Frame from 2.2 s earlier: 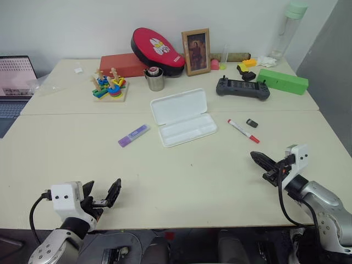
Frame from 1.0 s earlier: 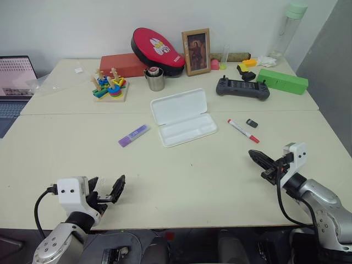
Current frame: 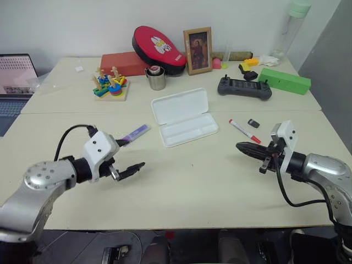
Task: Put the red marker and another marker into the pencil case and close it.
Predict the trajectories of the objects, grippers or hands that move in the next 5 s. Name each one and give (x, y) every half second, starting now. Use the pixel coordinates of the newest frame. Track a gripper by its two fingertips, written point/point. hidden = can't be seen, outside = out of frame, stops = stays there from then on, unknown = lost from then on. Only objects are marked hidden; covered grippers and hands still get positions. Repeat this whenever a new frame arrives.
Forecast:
white plastic pencil case: (183, 117) (183, 117) (183, 117) (183, 117) (183, 127) (184, 137) (184, 147) (186, 154) stops
left gripper: (130, 142)/(145, 163) (165, 136)/(175, 157) (170, 137)/(180, 155) (176, 141)/(184, 153) (174, 152)/(181, 161) (173, 163)/(177, 169) (172, 174)/(174, 178) (174, 179)/(176, 185) (169, 167)/(172, 185) (155, 147)/(162, 176) (146, 139)/(156, 169)
right gripper: (237, 144)/(236, 146) (233, 144)/(232, 146) (231, 145)/(231, 147) (230, 146)/(230, 147) (230, 146)/(230, 148) (230, 147)/(230, 148) (230, 147)/(229, 149) (230, 148)/(229, 149) (230, 147)/(230, 149) (236, 138)/(235, 140) (244, 125)/(238, 131)

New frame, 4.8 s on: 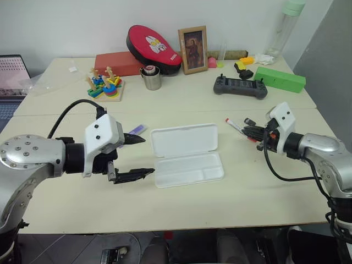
red and white marker: (242, 130) (240, 130) (238, 129) (236, 130) (237, 130) (233, 137) (217, 148) (202, 155) (186, 162) stops
left gripper: (146, 140)/(155, 170) (145, 138)/(156, 168) (146, 138)/(158, 168) (146, 138)/(158, 168) (148, 137)/(160, 167) (148, 135)/(160, 164) (144, 133)/(156, 162) (143, 134)/(156, 163) (143, 135)/(156, 164) (127, 129)/(141, 153) (107, 122)/(123, 139)
right gripper: (244, 128)/(241, 131) (244, 121)/(234, 131) (242, 121)/(232, 134) (240, 123)/(231, 134) (238, 129)/(234, 133) (235, 135)/(233, 140) (221, 144)/(220, 153) (204, 146)/(204, 157) (188, 148)/(188, 162) (191, 135)/(191, 158) (196, 121)/(195, 151)

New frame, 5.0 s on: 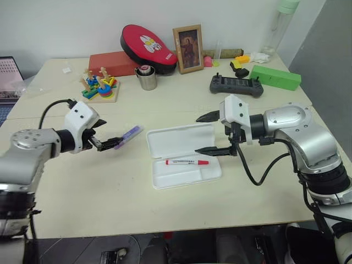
purple marker: (128, 137) (127, 138) (126, 138) (124, 138) (121, 138) (140, 145) (166, 163) (172, 170) (174, 175) stops
left gripper: (107, 122)/(123, 139) (116, 127)/(128, 139) (125, 132)/(134, 139) (124, 132)/(133, 138) (122, 132)/(129, 140) (142, 139)/(148, 150) (169, 158)/(173, 169) (176, 165)/(179, 176) (179, 168)/(181, 180) (170, 154)/(174, 179) (184, 106)/(191, 140)
right gripper: (196, 121)/(195, 151) (196, 122)/(194, 151) (195, 123)/(194, 152) (195, 124)/(194, 153) (197, 127)/(197, 157) (205, 132)/(206, 160) (207, 133)/(209, 161) (207, 134)/(208, 162) (207, 133)/(208, 161) (213, 129)/(213, 157) (230, 114)/(227, 140)

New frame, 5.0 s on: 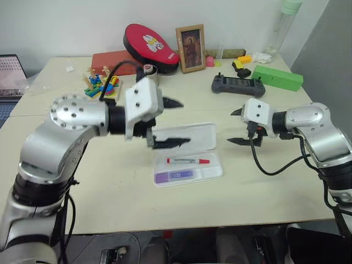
small black eraser: hidden (245, 120) (245, 120) (245, 120) (244, 120) (237, 130) (217, 155) (209, 166) (210, 169) stops
left gripper: (184, 106)/(191, 140) (187, 105)/(192, 136) (186, 104)/(191, 136) (184, 106)/(190, 137) (183, 106)/(189, 137) (181, 108)/(187, 139) (180, 108)/(186, 139) (178, 108)/(184, 138) (173, 104)/(181, 133) (163, 92)/(174, 120) (149, 85)/(164, 110)
right gripper: (230, 114)/(227, 140) (243, 110)/(233, 124) (245, 110)/(237, 120) (244, 116)/(239, 121) (243, 119)/(240, 123) (236, 128)/(234, 131) (216, 152)/(215, 157) (209, 160)/(208, 168) (211, 153)/(209, 168) (213, 136)/(213, 160) (213, 128)/(212, 139)

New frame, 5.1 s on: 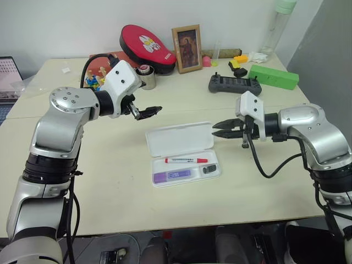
white plastic pencil case: (183, 155) (183, 155) (183, 155) (183, 155) (183, 155) (184, 158) (186, 164) (187, 169) stops
left gripper: (146, 84)/(162, 108) (143, 100)/(156, 120) (148, 110)/(158, 123) (157, 119)/(162, 125) (164, 126)/(166, 128) (168, 133)/(170, 135) (173, 146)/(175, 148) (178, 159)/(179, 162) (180, 160)/(181, 162) (176, 151)/(177, 153) (164, 144)/(165, 145)
right gripper: (212, 127)/(212, 134) (212, 112)/(212, 114) (214, 116)/(213, 118) (216, 122)/(215, 124) (217, 126)/(217, 128) (219, 130)/(218, 132) (226, 142)/(226, 143) (232, 149)/(232, 150) (231, 150)/(231, 152) (229, 149)/(229, 151) (228, 148)/(227, 150)

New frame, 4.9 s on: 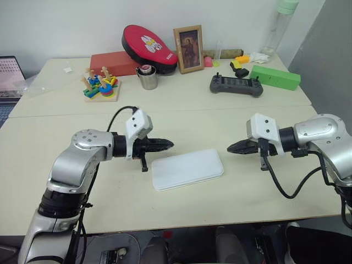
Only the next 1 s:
left gripper: (173, 144)/(174, 145) (129, 145)/(131, 146) (117, 160)/(119, 161)

